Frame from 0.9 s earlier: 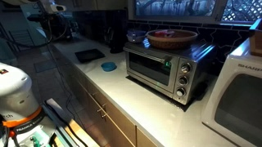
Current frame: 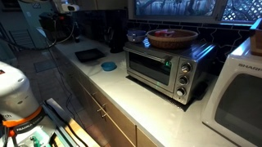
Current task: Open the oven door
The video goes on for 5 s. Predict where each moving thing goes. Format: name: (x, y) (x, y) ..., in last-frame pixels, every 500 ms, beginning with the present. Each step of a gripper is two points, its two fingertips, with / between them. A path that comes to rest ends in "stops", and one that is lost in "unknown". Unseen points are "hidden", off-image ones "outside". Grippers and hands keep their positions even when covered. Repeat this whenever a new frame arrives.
toaster oven door: (149, 69) (149, 69) (149, 69) (149, 69) (149, 69) (149, 69) (149, 69) (149, 69) (148, 70) (147, 72) (146, 77)
gripper: (79, 43)/(72, 41) (97, 59)/(93, 51) (103, 68)/(103, 57) (103, 68)/(103, 57) (110, 68)/(114, 56) (117, 64)/(124, 51) (123, 61)/(132, 48) (127, 66)/(137, 54) (129, 74)/(139, 62) (128, 78)/(138, 64) (122, 85)/(132, 70)

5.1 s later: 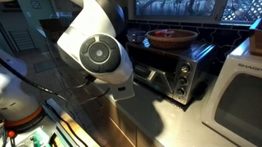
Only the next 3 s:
toaster oven door: (145, 78) (144, 81) (143, 85) (141, 89) (139, 92) stops
gripper: (122, 86)/(131, 71) (121, 94)/(130, 79) (123, 94)/(131, 77) (122, 89)/(130, 70) (121, 85)/(125, 65) (123, 66)/(121, 50) (118, 50)/(113, 40)

